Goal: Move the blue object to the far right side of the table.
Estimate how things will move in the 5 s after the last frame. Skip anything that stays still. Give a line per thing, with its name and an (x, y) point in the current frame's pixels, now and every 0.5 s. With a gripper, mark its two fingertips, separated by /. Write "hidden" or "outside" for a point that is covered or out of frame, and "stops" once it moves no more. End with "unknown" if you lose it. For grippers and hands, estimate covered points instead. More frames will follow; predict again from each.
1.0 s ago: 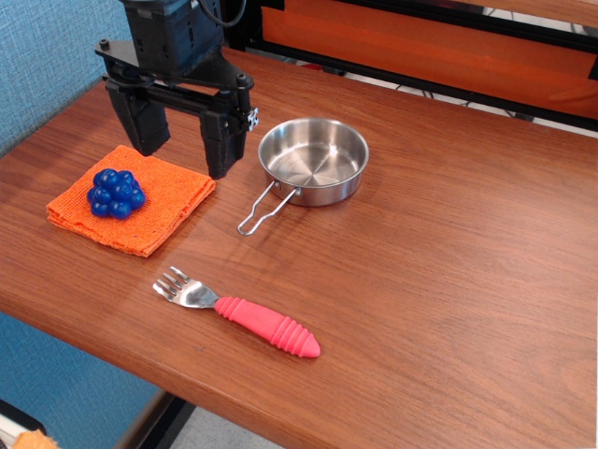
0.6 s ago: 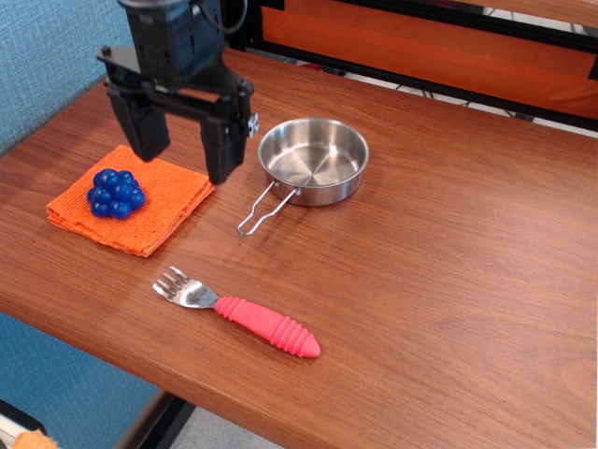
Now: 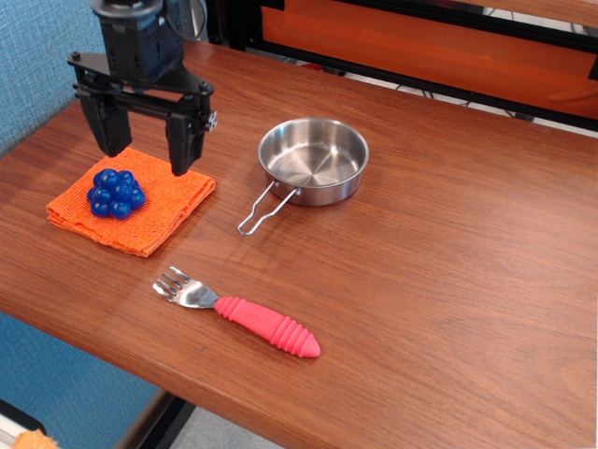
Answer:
blue toy berry cluster: (116, 194) (116, 194) (116, 194) (116, 194) (115, 195) (115, 195) (115, 195) (110, 174) (201, 187) (318, 245) (435, 302)
black robot gripper: (114, 154)/(179, 174) (70, 161)/(133, 177) (66, 169)/(129, 181) (68, 176)/(132, 187) (77, 194)/(140, 200) (81, 194)/(138, 200) (86, 195)/(136, 199) (82, 169)/(131, 174) (175, 177)/(222, 191) (293, 231)/(339, 256) (412, 285)/(456, 321)

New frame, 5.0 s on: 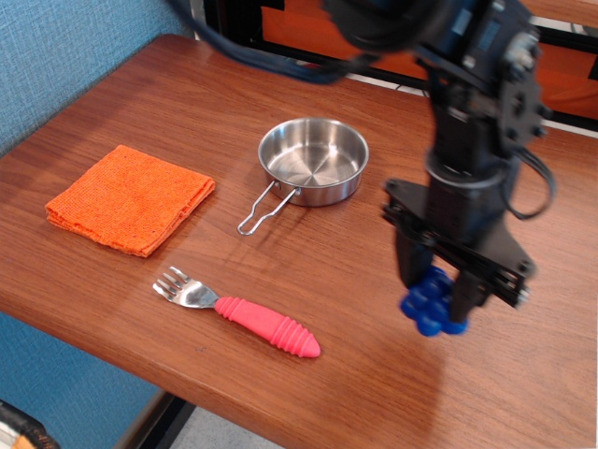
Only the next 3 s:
blue toy berry cluster: (435, 302) (468, 307) (495, 311) stops
black robot gripper: (412, 285)/(456, 321) (445, 292)/(490, 327) (475, 295)/(518, 330) (455, 279)/(517, 326) (431, 220)/(503, 257) (343, 194)/(415, 215) (276, 178)/(349, 186)

